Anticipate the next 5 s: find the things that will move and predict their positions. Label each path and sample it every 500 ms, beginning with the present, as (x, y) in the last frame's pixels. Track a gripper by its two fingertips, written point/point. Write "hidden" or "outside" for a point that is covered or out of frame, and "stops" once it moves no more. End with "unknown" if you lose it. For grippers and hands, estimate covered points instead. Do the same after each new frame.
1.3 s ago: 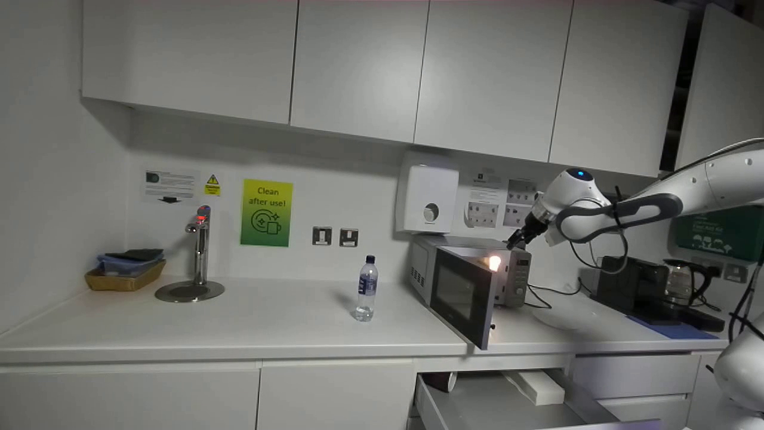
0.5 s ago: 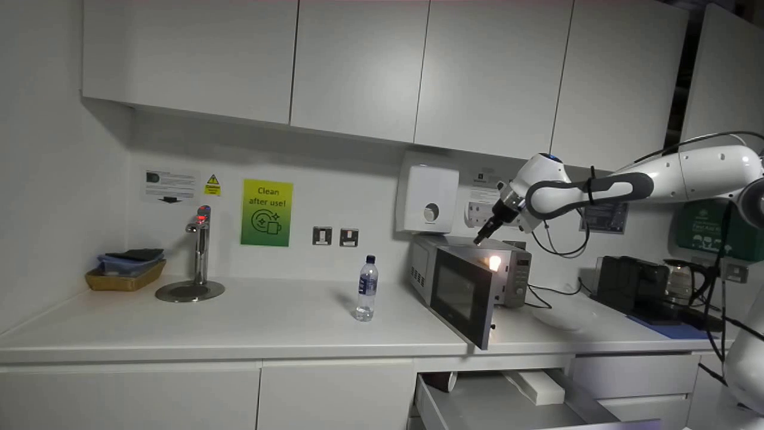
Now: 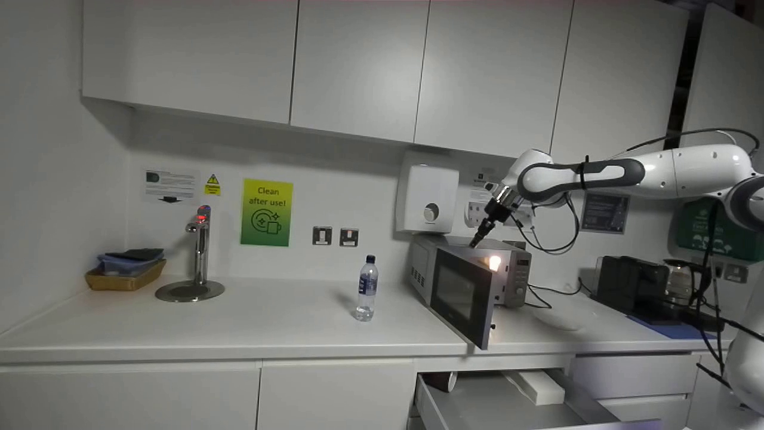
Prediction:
black microwave door: (461, 296) (459, 296) (457, 296) (456, 296) (458, 296) (460, 296) (467, 295) (475, 293) (483, 289) (483, 283) (480, 280)
gripper: (474, 243)/(471, 248) (473, 252)/(473, 255) (468, 259)/(471, 260) (465, 260)/(469, 262) (461, 253)/(465, 254) (452, 247)/(457, 248) (446, 262)/(452, 262) (452, 268)/(457, 270) (466, 267)/(468, 273) (477, 262)/(475, 269) (484, 265)/(478, 272)

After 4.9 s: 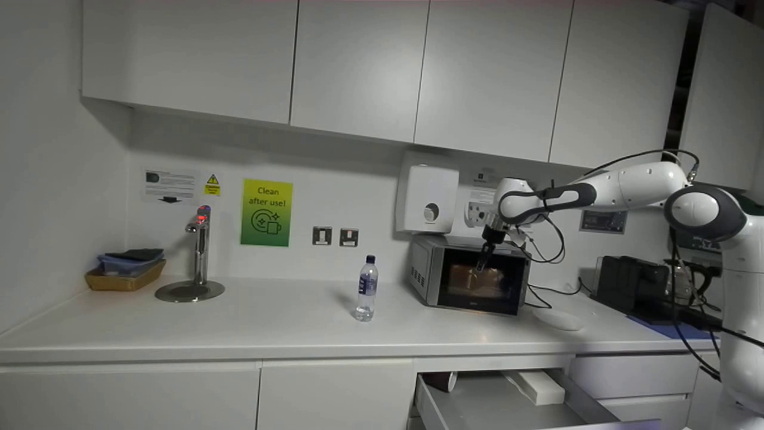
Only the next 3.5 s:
gripper: (484, 265)/(479, 272) (489, 266)/(478, 273) (496, 262)/(482, 269) (495, 262)/(481, 269) (494, 264)/(480, 271) (492, 271)/(477, 274) (498, 275)/(483, 274) (512, 276)/(497, 277)

